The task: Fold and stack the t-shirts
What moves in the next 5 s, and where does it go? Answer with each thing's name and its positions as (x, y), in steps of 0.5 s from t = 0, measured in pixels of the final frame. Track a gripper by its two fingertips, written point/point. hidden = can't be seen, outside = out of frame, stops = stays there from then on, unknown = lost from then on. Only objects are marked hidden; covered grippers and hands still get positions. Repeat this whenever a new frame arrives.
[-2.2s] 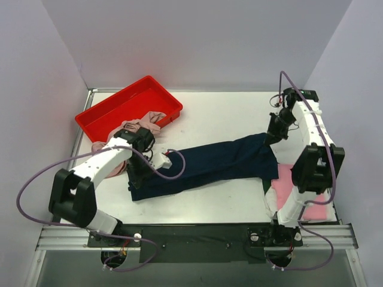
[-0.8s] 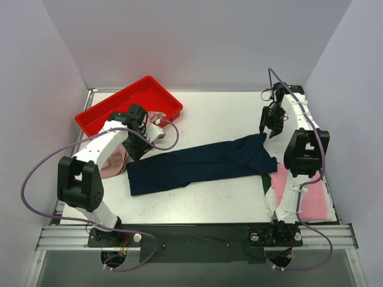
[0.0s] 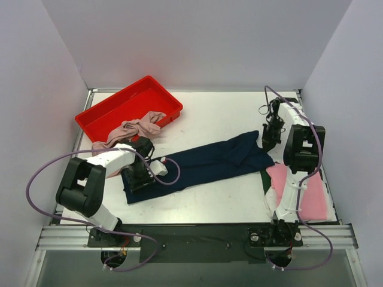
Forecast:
navy blue t-shirt: (199, 166) (199, 162) (199, 162) (201, 159) (204, 153) (203, 153) (214, 142) (214, 142) (214, 142) (216, 143) (218, 145)
robot's left gripper: (132, 186)/(135, 194) (144, 185)/(147, 195) (137, 176)/(139, 178) (140, 194)/(142, 199) (151, 180)/(153, 190) (159, 171)/(163, 181) (163, 167)/(165, 180) (167, 182)/(164, 196) (170, 185)/(167, 199) (175, 187)/(172, 201) (193, 192)/(186, 208)
robot's right gripper: (264, 153)/(265, 154) (258, 136)/(266, 138) (265, 138)/(267, 139) (250, 132)/(252, 133) (251, 107)/(256, 113) (253, 117)/(256, 123) (249, 96)/(251, 105) (240, 127)/(251, 135) (207, 193)/(220, 194) (215, 202)/(217, 202) (221, 207)/(227, 209)

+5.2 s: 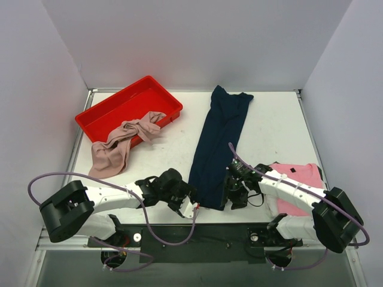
navy blue t-shirt: (219, 146) (218, 147) (220, 142) (223, 136) (224, 133) (226, 131) stops
robot's left gripper: (193, 192)/(187, 204) (190, 203)/(190, 203) (196, 197)/(196, 197) (202, 163)/(202, 163) (211, 132)/(211, 132) (209, 134)/(209, 134) (208, 121)/(209, 123) (211, 138)/(211, 138) (207, 132)/(207, 132) (210, 124)/(209, 139) (216, 156)/(212, 171)
robot's right gripper: (221, 205)/(231, 208) (222, 205)/(224, 205) (227, 206)/(229, 207) (234, 169)/(236, 170) (238, 144)/(240, 145) (238, 140)/(240, 141) (253, 132)/(255, 133) (231, 136)/(232, 137) (236, 129)/(237, 130) (251, 134)/(264, 141) (244, 163)/(256, 170)

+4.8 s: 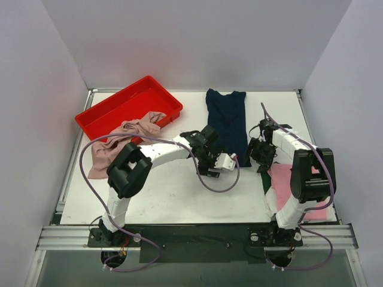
navy blue t-shirt: (228, 129) (228, 129) (228, 129) (228, 129) (227, 133) (219, 158) (211, 183) (205, 175) (201, 169) (198, 164) (197, 161)
robot's left gripper: (216, 160)/(211, 176) (217, 152)/(214, 166) (217, 156)/(214, 167) (216, 160)/(211, 175) (212, 163)/(212, 163) (205, 164)/(205, 164) (192, 193)/(192, 193) (184, 163)/(184, 163) (180, 153)/(180, 153) (179, 148)/(179, 148) (179, 144)/(179, 144)
robot's right gripper: (245, 164)/(257, 171) (244, 163)/(254, 168) (247, 164)/(249, 165) (247, 164)/(249, 165) (247, 164)/(248, 165) (243, 169)/(245, 170) (240, 194)/(242, 195) (227, 157)/(229, 158) (217, 145)/(219, 146) (213, 138)/(221, 142) (213, 159)/(214, 159)

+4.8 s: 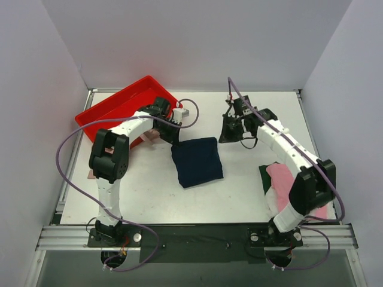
robot's left gripper: (179, 145)/(179, 145) (180, 143)/(180, 143) (177, 129)/(183, 132) (184, 158)/(184, 158) (179, 172)/(181, 175) (171, 140)/(177, 142) (175, 149)/(175, 149) (175, 149)/(175, 149) (171, 137)/(177, 138) (175, 135)/(180, 136) (178, 135)/(178, 135)
robot's right gripper: (219, 141)/(221, 141) (218, 174)/(220, 174) (218, 159)/(220, 159) (207, 142)/(209, 142) (209, 132)/(211, 133) (213, 143)/(220, 146) (211, 154)/(213, 155) (214, 156)/(216, 157) (212, 136)/(216, 138) (214, 146)/(218, 148) (211, 149)/(215, 151)

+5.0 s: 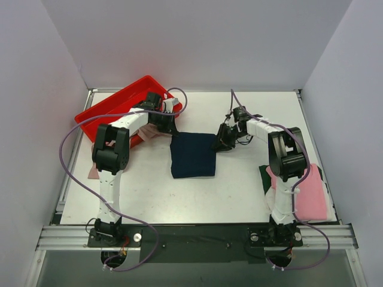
navy blue t-shirt: (193, 155) (193, 155) (191, 154) (190, 153) (190, 153) (211, 164) (246, 180) (277, 187) (289, 191) (291, 191) (294, 192)
robot's left gripper: (178, 135)/(178, 135) (176, 134)/(176, 134) (173, 133)/(176, 134) (170, 126)/(176, 128) (172, 152)/(178, 154) (160, 128)/(169, 133) stops
robot's right gripper: (211, 148)/(215, 151) (213, 153)/(215, 154) (215, 151)/(221, 155) (208, 148)/(217, 154) (204, 150)/(206, 152) (223, 156)/(225, 156) (257, 169)/(259, 168) (287, 174)/(290, 173) (305, 183)/(307, 181) (306, 187)/(324, 170) (274, 145)/(302, 137)

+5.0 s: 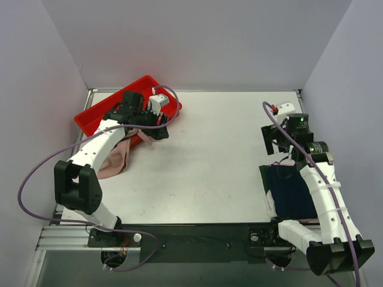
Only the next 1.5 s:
robot's left gripper: (160, 130)/(169, 136) (122, 144)/(135, 149) (112, 160)/(127, 162) (113, 159)/(127, 161)
robot's right gripper: (271, 145)/(297, 137) (236, 142)/(256, 139) (240, 149)/(261, 146) (243, 155)/(265, 153)

